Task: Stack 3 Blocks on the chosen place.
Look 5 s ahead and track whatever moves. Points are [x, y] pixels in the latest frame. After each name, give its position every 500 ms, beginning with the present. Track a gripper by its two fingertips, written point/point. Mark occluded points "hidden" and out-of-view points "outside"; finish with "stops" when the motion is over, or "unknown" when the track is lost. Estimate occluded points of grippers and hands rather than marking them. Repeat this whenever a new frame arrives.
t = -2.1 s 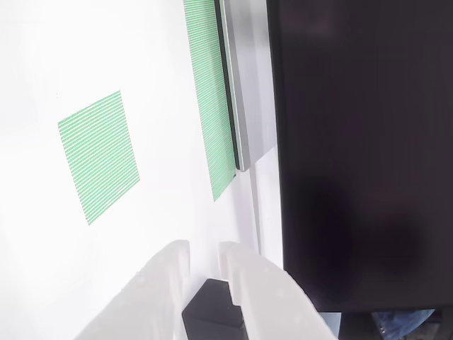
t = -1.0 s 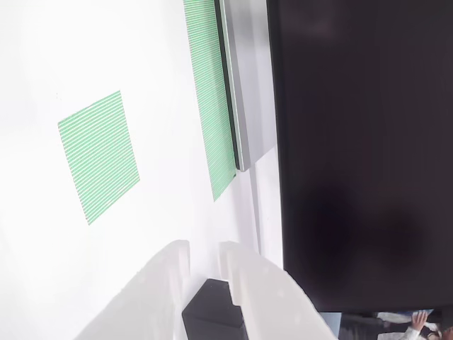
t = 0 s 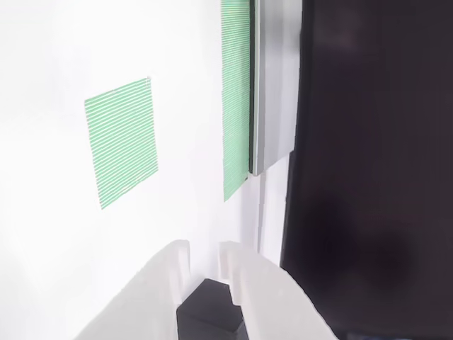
scuffed black cube: hidden hidden [328, 111] [325, 144] [320, 185] [313, 213] [301, 220] [286, 223] [275, 215] stops
white gripper: [186, 241]/[223, 242] [187, 240]/[249, 238] [186, 239]/[311, 234] [186, 239]/[347, 235] [186, 239]/[375, 237] [186, 239]/[392, 238] [186, 239]/[395, 239] [185, 239]/[390, 238] [183, 238]/[375, 237] stops

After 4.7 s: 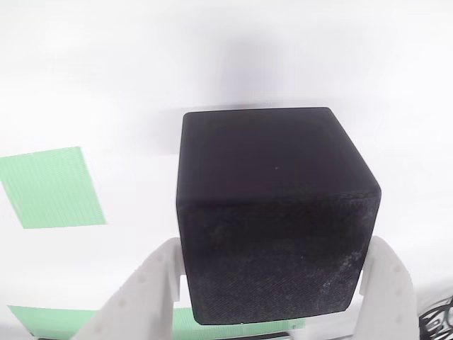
scuffed black cube: [276, 215] [276, 215] [276, 215] [276, 215] [276, 215] [277, 213] [277, 196] [337, 79] hidden hidden hidden
smooth black cube: hidden hidden [3, 286] [0, 288] [0, 291] [0, 297] [0, 289] [52, 188] [210, 137] [263, 125] [284, 119]
white gripper: [183, 238]/[374, 237] [183, 238]/[374, 237] [183, 238]/[374, 237] [183, 238]/[374, 237] [183, 238]/[374, 237] [184, 239]/[377, 237] [186, 239]/[389, 238] [186, 239]/[393, 238] stops

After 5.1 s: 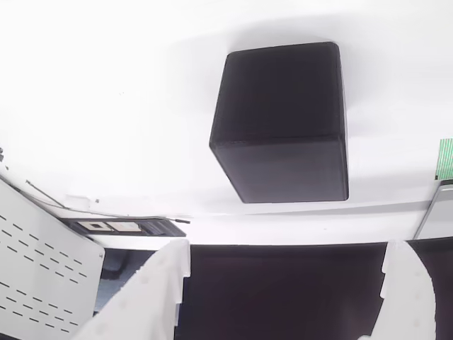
scuffed black cube: hidden hidden hidden hidden hidden hidden hidden hidden [449, 7] [345, 38] [255, 104]
smooth black cube: [282, 124] [302, 135] [369, 140] [363, 170] [345, 192] [314, 204] [293, 235] [280, 237] stops
white gripper: [186, 239]/[393, 238] [187, 239]/[393, 238] [187, 239]/[366, 234] [187, 240]/[411, 242] [186, 240]/[436, 247] [186, 240]/[430, 245] [185, 240]/[401, 240] [180, 239]/[384, 239] stops

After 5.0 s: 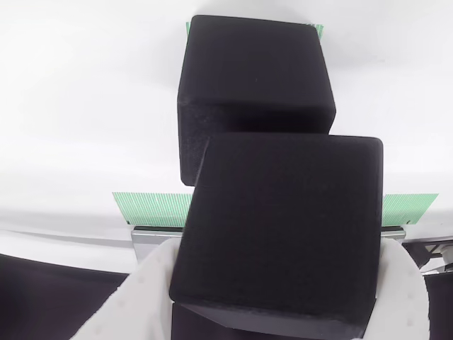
scuffed black cube: [255, 104] [292, 112] [312, 113] [317, 122] [292, 129] [315, 166] hidden hidden hidden hidden hidden
smooth black cube: [280, 237] [280, 237] [280, 239] [285, 242] [278, 236] [321, 250] hidden hidden hidden hidden hidden
black cube with seam: hidden hidden hidden hidden hidden hidden [64, 192] [165, 193] [270, 171] [294, 147] [286, 166]
white gripper: [180, 238]/[384, 238] [180, 238]/[384, 238] [180, 238]/[384, 238] [185, 239]/[398, 240] [186, 239]/[405, 240] [187, 234]/[407, 236] [186, 235]/[408, 236] [187, 238]/[406, 239] stops

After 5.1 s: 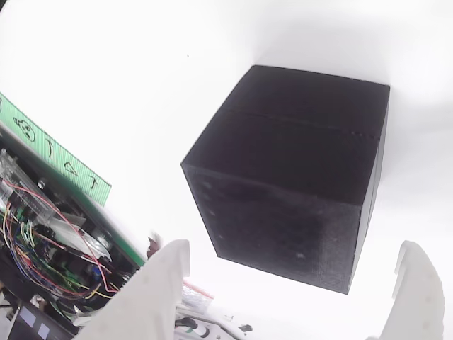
black cube with seam: [292, 175] [319, 200] [319, 208] [145, 160] [228, 147] [316, 144] [315, 156] [306, 218] [285, 241] [276, 229] [276, 229]
white gripper: [186, 240]/[406, 241] [186, 240]/[406, 241] [186, 240]/[406, 241] [186, 240]/[406, 241] [186, 239]/[406, 240] [186, 239]/[411, 241] [186, 239]/[424, 244] [186, 239]/[420, 243] [183, 239]/[395, 239] [180, 237]/[379, 237] [180, 237]/[379, 237]

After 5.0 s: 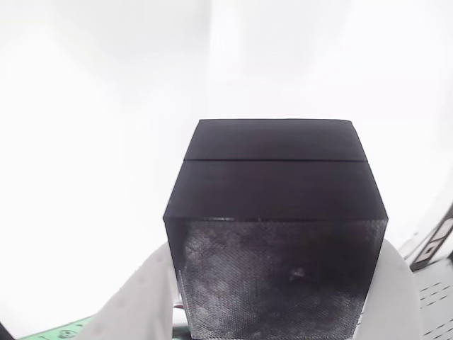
scuffed black cube: hidden hidden [188, 14] [212, 41] [232, 62] [237, 63] [231, 59] [207, 50] [211, 47] [213, 52] [214, 53]
smooth black cube: hidden [389, 0] [226, 58] [243, 88] [261, 113] [276, 117] [270, 114] [240, 100] [244, 97] [245, 101] [246, 101]
black cube with seam: [276, 229] [276, 229] [276, 229] [276, 229] [276, 229] [276, 229] [276, 229] [276, 229] [276, 229] [277, 224] [282, 204]

